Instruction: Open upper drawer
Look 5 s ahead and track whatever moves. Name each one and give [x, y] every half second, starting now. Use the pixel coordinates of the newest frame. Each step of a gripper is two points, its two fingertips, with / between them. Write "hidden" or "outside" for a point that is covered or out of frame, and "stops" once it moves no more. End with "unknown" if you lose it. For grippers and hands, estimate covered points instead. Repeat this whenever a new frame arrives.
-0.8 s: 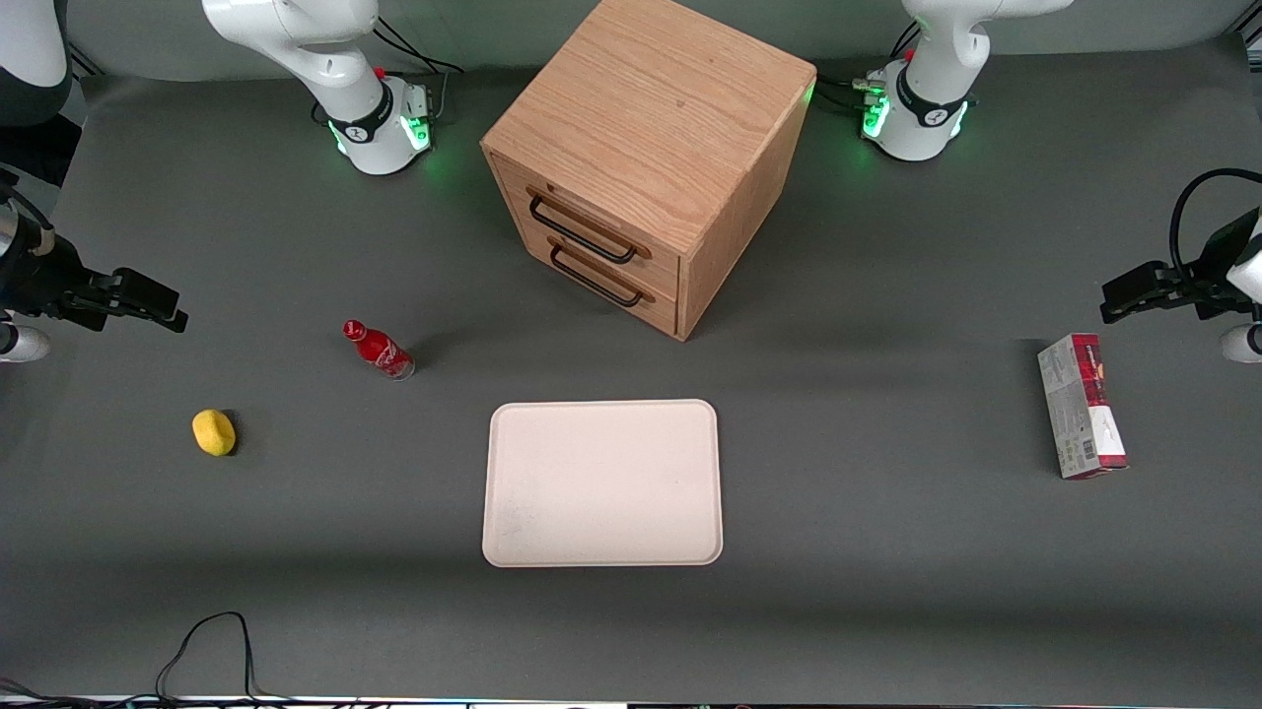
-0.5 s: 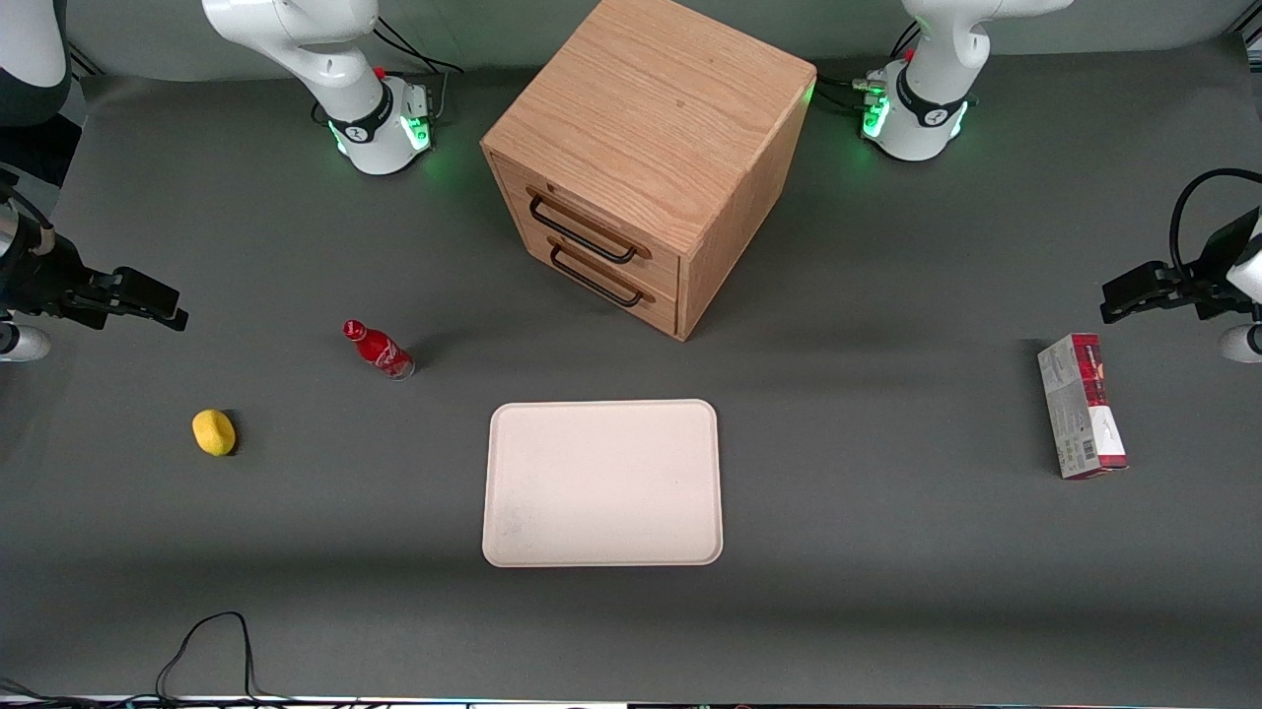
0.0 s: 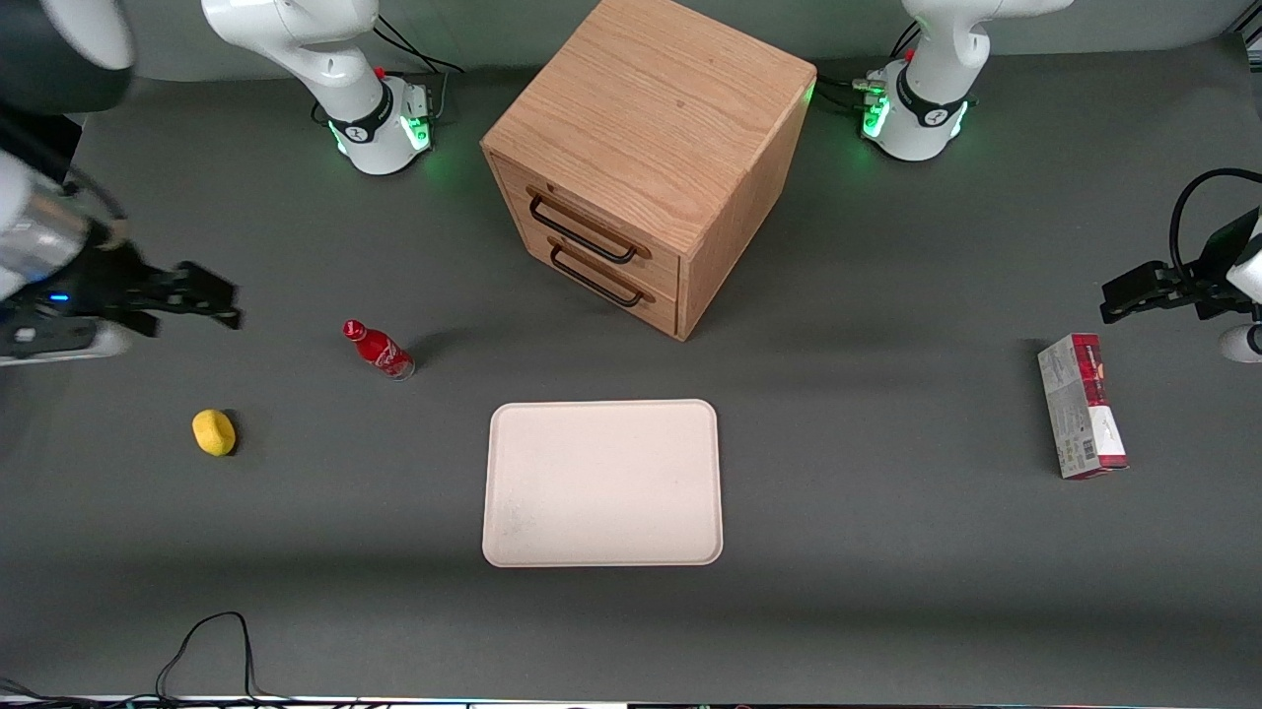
gripper: [163, 329]/[239, 322] [377, 309]/[449, 276] [499, 262]/[548, 210] [523, 251]/[556, 189] [527, 256]/[558, 196] [532, 269]/[563, 214] [542, 276]/[572, 221] [544, 286]/[574, 233] [548, 292]/[578, 241] [542, 303]/[574, 253] [531, 319]/[565, 269]

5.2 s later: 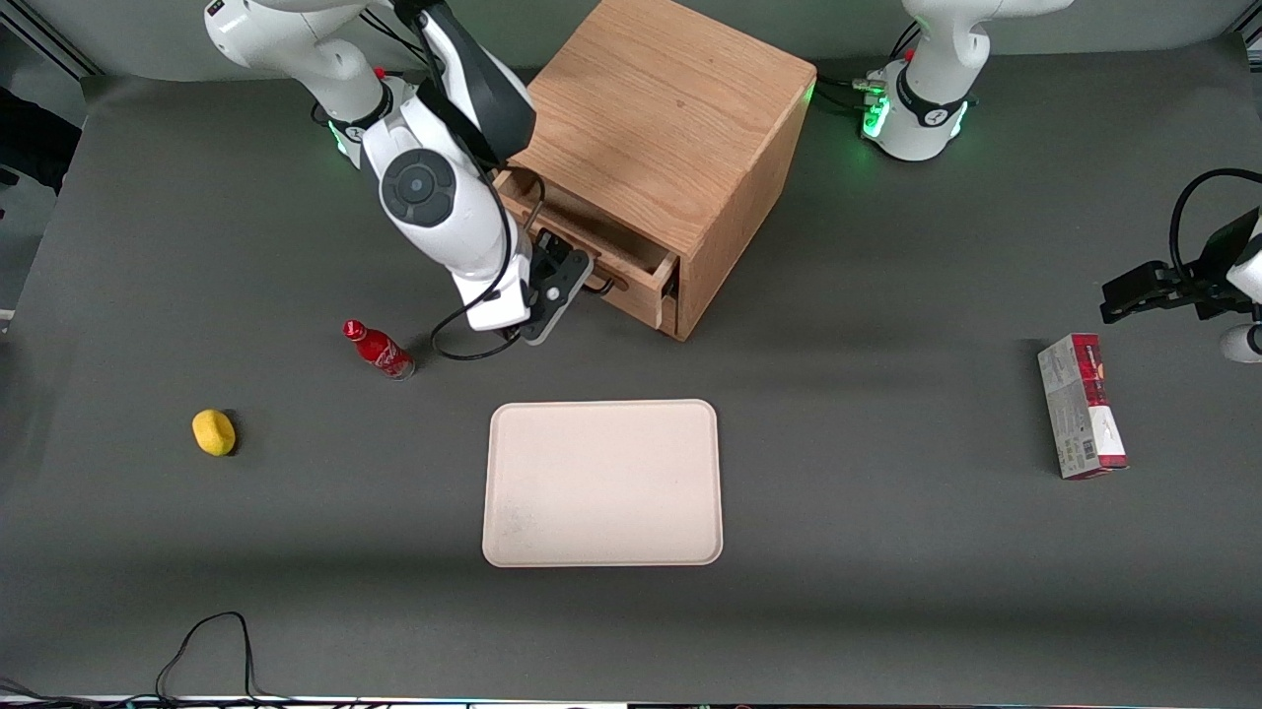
upper wooden drawer with black handle: [617, 185] [599, 210] [581, 235] [563, 259] [552, 275] [544, 286] stops
gripper: [526, 326]/[561, 276] [507, 354]/[543, 304] [490, 376]/[527, 325] [471, 396]/[510, 346] [451, 416]/[493, 368] [438, 427]/[481, 379] [395, 415]/[447, 362] [250, 381]/[323, 348] [141, 356]/[222, 341] [93, 343]/[169, 333] [99, 323]/[174, 318]

